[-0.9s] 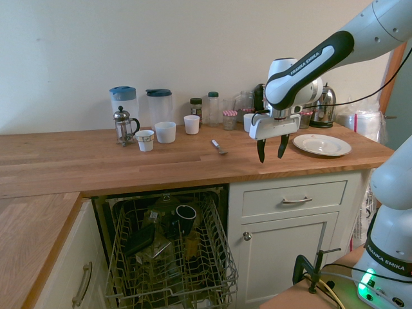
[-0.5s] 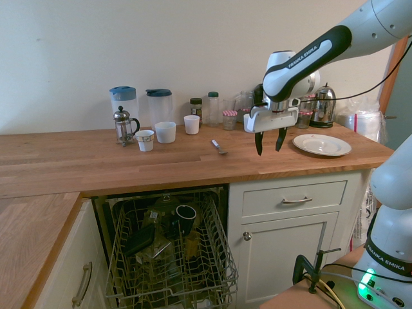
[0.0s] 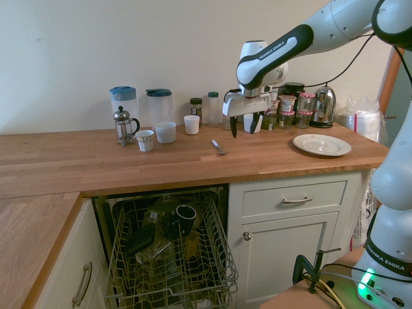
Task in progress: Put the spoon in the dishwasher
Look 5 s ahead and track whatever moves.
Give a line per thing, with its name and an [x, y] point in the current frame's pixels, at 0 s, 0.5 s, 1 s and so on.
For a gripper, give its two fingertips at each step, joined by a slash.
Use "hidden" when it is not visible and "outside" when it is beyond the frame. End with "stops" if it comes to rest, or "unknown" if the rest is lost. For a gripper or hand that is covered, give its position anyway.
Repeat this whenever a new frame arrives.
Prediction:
white-handled metal spoon: [219, 147] [219, 147] [219, 147] [219, 147] [219, 147] [219, 147] [217, 146] [208, 141] [202, 174] [201, 213] [200, 231]
robot gripper: [235, 138]/[251, 134] [215, 142]/[232, 139] [209, 149]/[227, 148] [208, 151]/[226, 151] [209, 151]/[224, 151] [214, 151]/[221, 151] [216, 149]/[218, 149] [207, 145]/[209, 145] [200, 177]/[202, 177] [199, 214]/[202, 214] [198, 232]/[201, 232]

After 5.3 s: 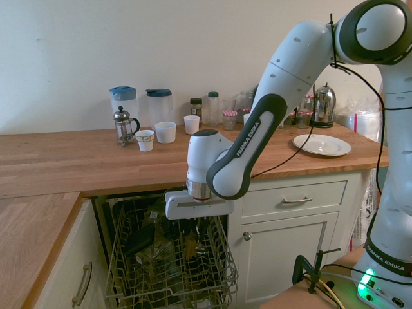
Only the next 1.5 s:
white-handled metal spoon: [200, 241] [201, 254] [198, 265] [196, 283]
robot gripper: [198, 241]/[201, 241] [199, 254]/[202, 254] [195, 260]/[200, 260] [191, 260]/[200, 259]

